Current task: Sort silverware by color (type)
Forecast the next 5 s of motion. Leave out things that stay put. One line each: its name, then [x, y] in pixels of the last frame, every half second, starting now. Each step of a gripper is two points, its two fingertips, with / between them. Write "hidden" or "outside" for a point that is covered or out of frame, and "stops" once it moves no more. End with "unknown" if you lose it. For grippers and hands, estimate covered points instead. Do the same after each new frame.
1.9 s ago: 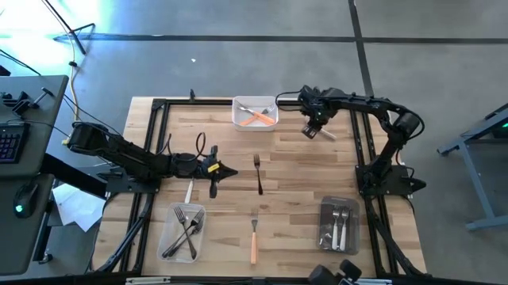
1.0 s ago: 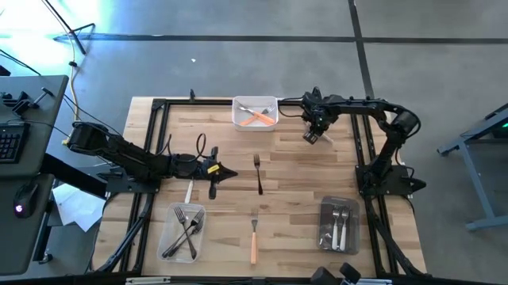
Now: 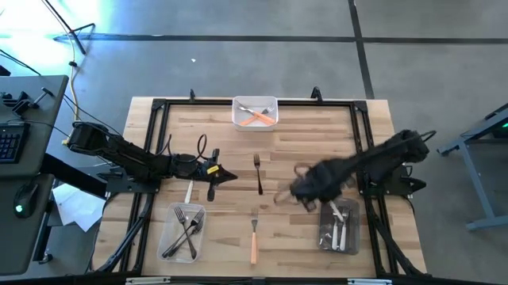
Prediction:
white-handled fork: [331, 203] [340, 223] [333, 218] stops
robot's left gripper: [238, 178]/[238, 178] [238, 181]/[238, 181] [237, 186]/[237, 186] [236, 187]/[236, 187] [235, 191]/[235, 191] [234, 184]/[234, 184] [235, 177]/[235, 177] [237, 156]/[237, 156] [237, 152]/[237, 152] [232, 152]/[232, 152] [232, 150]/[232, 150]
robot's right gripper: [329, 198]/[329, 197] [340, 221]/[341, 220] [332, 216]/[333, 215] [332, 218]/[338, 213] [319, 204]/[320, 204] [284, 178]/[284, 178] [268, 161]/[268, 161] [264, 156]/[267, 152] [262, 157]/[263, 157] [263, 195]/[263, 194] [257, 216]/[262, 213]

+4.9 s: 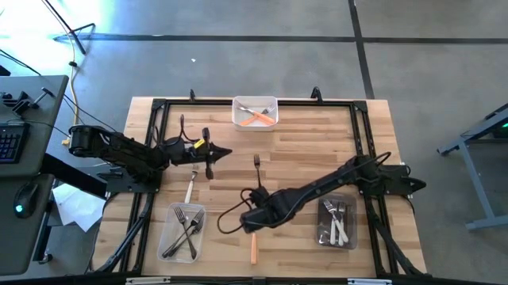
orange-handled fork: [254, 236] [254, 236] [254, 236] [255, 235] [259, 233] [263, 224] [262, 178] [261, 132] [258, 112] stops
robot's left gripper: [232, 151]/[232, 151] [228, 158]/[228, 158] [223, 157]/[223, 157] [224, 157]/[224, 157] [224, 157]/[224, 157] [224, 157]/[224, 157] [223, 152]/[223, 152] [222, 147]/[222, 147] stops
robot's right gripper: [258, 215]/[262, 213] [253, 223]/[260, 221] [254, 232]/[261, 230] [256, 230]/[263, 228] [255, 228]/[262, 225] [258, 225]/[259, 225] [263, 191]/[263, 191] [256, 131]/[256, 130] [250, 105]/[251, 105] [250, 110]/[250, 109] [251, 112]/[252, 111]

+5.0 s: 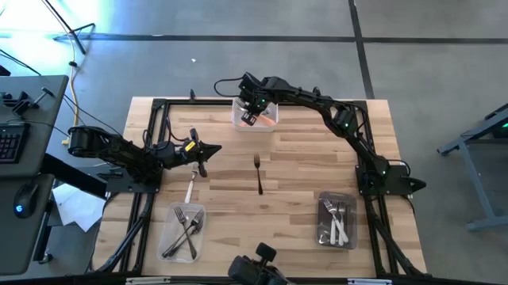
black fork: [258, 174] [258, 174] [258, 174] [258, 174] [258, 174] [258, 174] [259, 175] [259, 175] [255, 174] [248, 174] [243, 176]
robot's left gripper: [222, 147]/[222, 147] [222, 147]/[222, 147] [222, 147]/[222, 147] [222, 147]/[222, 147] [232, 152]/[232, 152] [247, 162]/[247, 163] [258, 167]/[263, 171] [255, 166]/[262, 171] [248, 166]/[254, 171] [245, 170]/[247, 172] [245, 173]/[245, 173]
robot's right gripper: [251, 112]/[252, 111] [250, 111]/[253, 107] [253, 114]/[253, 113] [246, 112]/[246, 112] [261, 137]/[261, 137] [279, 142]/[279, 142] [292, 136]/[292, 136] [293, 148]/[293, 148] [293, 152]/[293, 152] stops

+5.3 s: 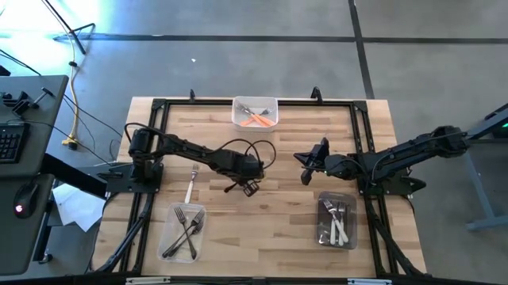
black fork: [241, 180] [225, 195] [194, 223] [183, 239] [183, 238] [184, 235] stops
robot's left gripper: [246, 176]/[246, 177] [235, 190]/[235, 190] [201, 216]/[201, 217] [188, 228]/[189, 228] [188, 227]/[188, 227] [191, 222]/[191, 222] [190, 228]/[194, 232] [191, 194]/[195, 198] [192, 183]/[198, 186] [190, 181]/[196, 184] [190, 180]/[191, 181]

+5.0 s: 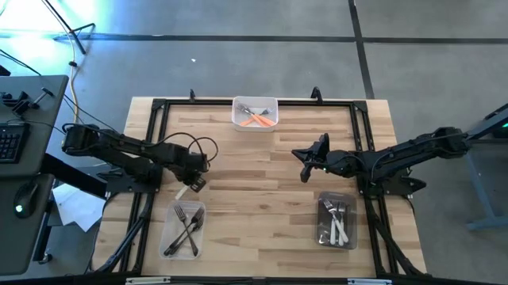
white-handled fork: [189, 184] [221, 174] [263, 189] [292, 203] [294, 204] [294, 204] hidden [294, 204] [293, 202] [286, 198] [297, 203]
robot's left gripper: [190, 180]/[191, 181] [219, 170]/[219, 170] [267, 177]/[267, 177] [279, 186]/[279, 186] [272, 187]/[272, 187] [247, 178]/[247, 178] [233, 171]/[233, 171] [233, 166]/[233, 166] stops
robot's right gripper: [292, 151]/[292, 151] [292, 151]/[292, 151] [292, 150]/[292, 150] [293, 152]/[293, 152] [288, 157]/[288, 157] [278, 183]/[279, 182] [293, 206]/[296, 199] [297, 208]/[299, 202] [298, 205]/[298, 204] [288, 201]/[288, 201] [298, 213]/[298, 213]

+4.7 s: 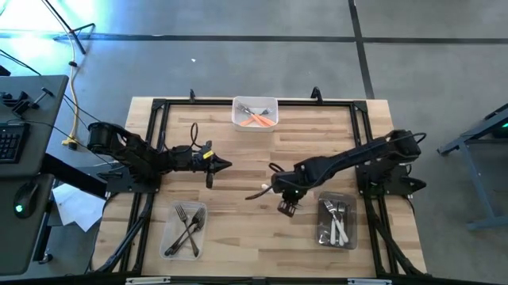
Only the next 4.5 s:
white-handled fork: [282, 196] [306, 208] [331, 221] [331, 221] [332, 222] stops
robot's right gripper: [287, 201]/[287, 201] [316, 221]/[316, 221] [334, 229]/[334, 229] [332, 228]/[332, 228] [332, 230]/[334, 230] [344, 236]/[345, 236] [356, 232]/[356, 232] [361, 229]/[361, 229] [320, 196]/[320, 196] [286, 162]/[286, 162]

